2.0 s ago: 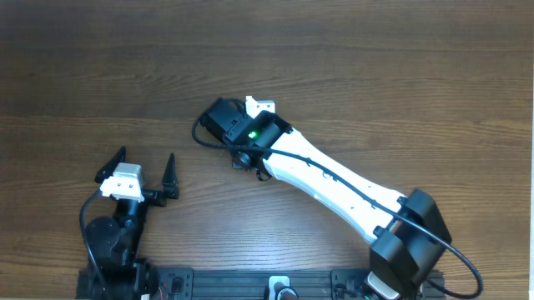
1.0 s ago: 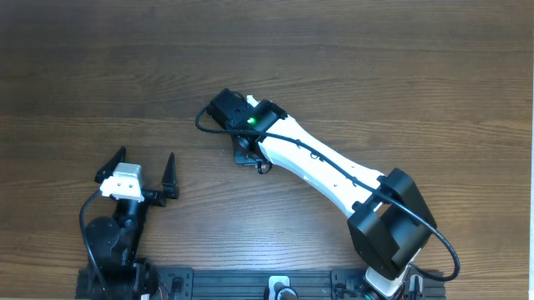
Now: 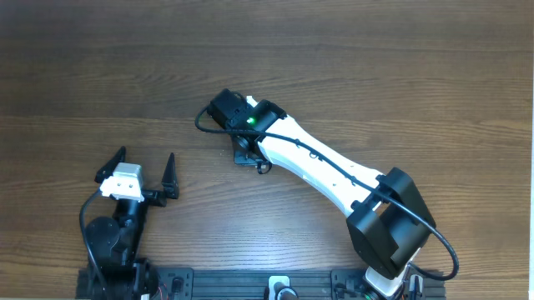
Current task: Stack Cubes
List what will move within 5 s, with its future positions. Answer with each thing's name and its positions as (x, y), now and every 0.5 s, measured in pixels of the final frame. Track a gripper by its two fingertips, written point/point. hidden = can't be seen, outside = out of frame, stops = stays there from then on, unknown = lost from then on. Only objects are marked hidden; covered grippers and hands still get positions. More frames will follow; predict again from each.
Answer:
robot's right gripper: (258, 153)/(263, 153) (258, 153)/(263, 153) (258, 153)/(263, 153) (256, 155)/(266, 154) (242, 155)/(280, 153) (244, 127)/(288, 124) (303, 131)/(344, 135) (295, 159)/(332, 158) (290, 162)/(325, 160) (296, 161)/(322, 160) (301, 160)/(319, 160)

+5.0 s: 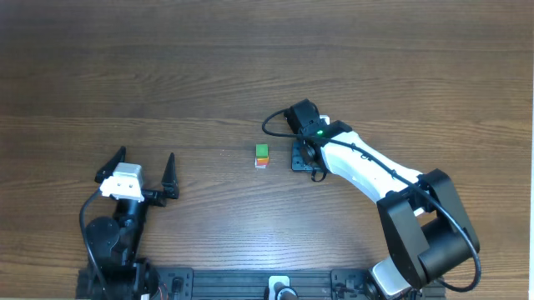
robot's right gripper: (301, 160)/(319, 160) (305, 160)/(314, 161) (311, 158)/(316, 158) (266, 132)/(273, 131) (253, 150)/(260, 149) (261, 144)/(267, 143) (259, 146)/(265, 146) (259, 146)/(265, 146) (256, 147)/(267, 146) (241, 147)/(281, 147) (276, 111)/(317, 114)

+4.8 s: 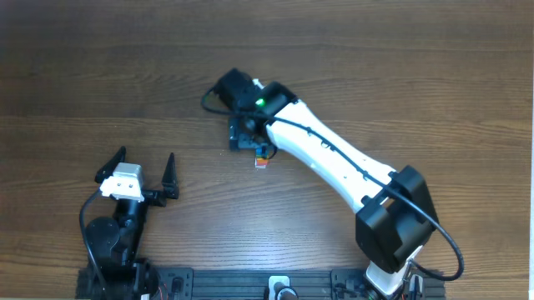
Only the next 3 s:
robot's right gripper: (244, 139)/(284, 139) (353, 84)/(399, 94) (378, 139)/(424, 148) (369, 150)/(415, 151) (358, 154)/(403, 152) (363, 154)/(409, 154) (363, 154)/(409, 154)

